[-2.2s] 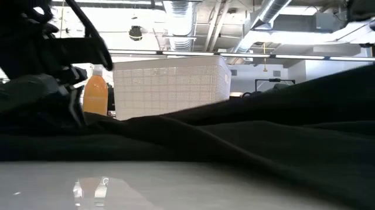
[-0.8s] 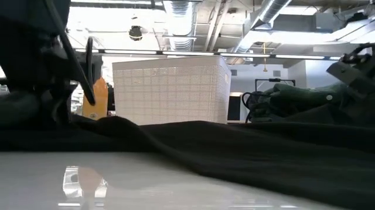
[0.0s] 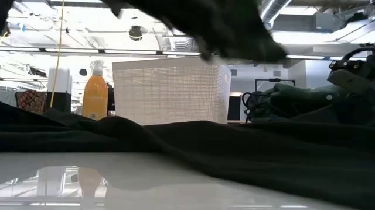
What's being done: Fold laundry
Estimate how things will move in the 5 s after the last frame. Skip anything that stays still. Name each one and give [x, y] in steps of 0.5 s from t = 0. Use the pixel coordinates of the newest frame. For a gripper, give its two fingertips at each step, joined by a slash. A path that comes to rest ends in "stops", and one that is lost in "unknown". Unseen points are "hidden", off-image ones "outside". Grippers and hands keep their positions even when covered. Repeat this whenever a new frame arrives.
left gripper: [286, 56]/[277, 61] [306, 131]/[291, 132] [267, 117]/[255, 119] [228, 104]/[219, 107] [155, 63]/[149, 67] outside [21, 89]/[0, 88] [29, 89]/[1, 87] [37, 92]/[1, 89] [37, 97]/[0, 97] [37, 103]/[0, 104]

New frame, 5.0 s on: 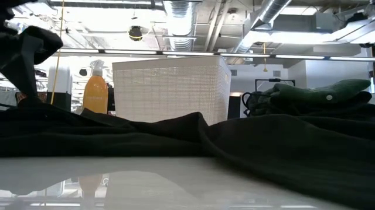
black garment: [211, 146] [211, 146] [214, 136] [210, 130] [201, 135] [198, 136] [193, 104] [189, 77] [190, 79] [188, 105] [187, 141]
left gripper: [37, 103]/[0, 104] [35, 116]/[8, 119] [40, 89]/[27, 92] [39, 84]/[23, 86] [30, 116]/[5, 118] [29, 122]/[17, 123] outside outside outside [12, 22]/[6, 23] [21, 66]/[15, 67]

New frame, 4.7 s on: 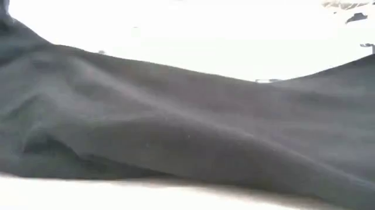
black garment: [185, 121] [187, 147] [182, 146] [182, 147] [182, 147] [182, 147] [185, 157] [184, 160] [183, 162] [179, 159] [179, 159]
left gripper: [12, 22]/[6, 23] [29, 80]/[22, 81] [54, 77]/[42, 79] outside outside outside outside outside outside outside [56, 101]/[27, 99]

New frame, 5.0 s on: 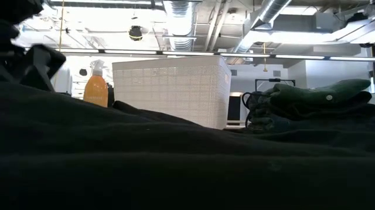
left gripper: [56, 100]/[26, 98] [50, 110]/[35, 110] [46, 109]/[39, 110] [29, 109]/[23, 110] outside outside [41, 99]/[16, 92] [44, 98]/[27, 95] [48, 97]/[41, 99] [45, 80]/[40, 83] [37, 80]/[32, 82]
right gripper: outside [320, 50]/[325, 55] [284, 61]/[290, 66] [319, 156]/[326, 159] [334, 158]/[340, 162] [333, 158]/[339, 162] [333, 159]/[339, 163] [317, 138]/[323, 142] [296, 109]/[303, 115] [295, 136]/[302, 139] [304, 135]/[311, 138]

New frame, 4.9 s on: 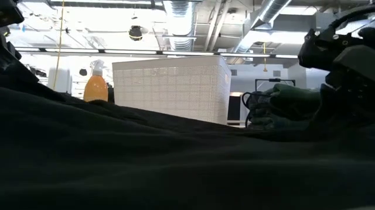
black garment: [178, 157] [178, 157] [178, 156] [177, 154] [175, 149] [175, 149] [174, 150] [172, 151] [166, 146] [161, 143] [161, 144]
left gripper: [37, 79]/[33, 82] [34, 85]/[28, 86] [25, 94]/[18, 96] [8, 94]/[2, 96] outside [55, 98]/[42, 98] [94, 110]/[82, 111] [93, 100]/[87, 102] [59, 48]/[52, 50] [45, 6]/[38, 9] [94, 6]/[86, 10]
right gripper: [304, 134]/[311, 138] [308, 139]/[315, 142] [305, 104]/[312, 109] [263, 124]/[274, 126] [254, 121]/[265, 123] [241, 100]/[248, 103] [256, 139]/[267, 144] [262, 137]/[271, 142] [263, 116]/[271, 122] [255, 89]/[261, 96] [209, 64]/[214, 72]

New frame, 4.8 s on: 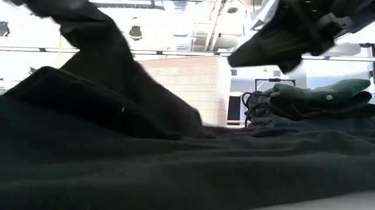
black garment: [161, 145] [161, 143] [161, 142] [160, 140] [158, 139] [161, 143] [158, 140] [156, 134] [158, 129] [158, 109] [146, 116]
left gripper: [85, 7]/[77, 10] [107, 6]/[99, 9] [123, 5]/[115, 9] [126, 7]/[118, 10] [126, 9]/[118, 12] [130, 12]/[122, 14] [130, 12]/[121, 14] [129, 11]/[120, 14] [127, 7]/[119, 9] outside outside
right gripper: [228, 59]/[233, 67] [180, 72]/[187, 81] [147, 83]/[149, 96] [140, 90]/[136, 111] [141, 100]/[141, 118] [146, 111]/[141, 122] [154, 106]/[148, 125] [152, 121]/[150, 130] [161, 80]/[167, 84] [213, 16]/[220, 19] [234, 72]/[241, 78]

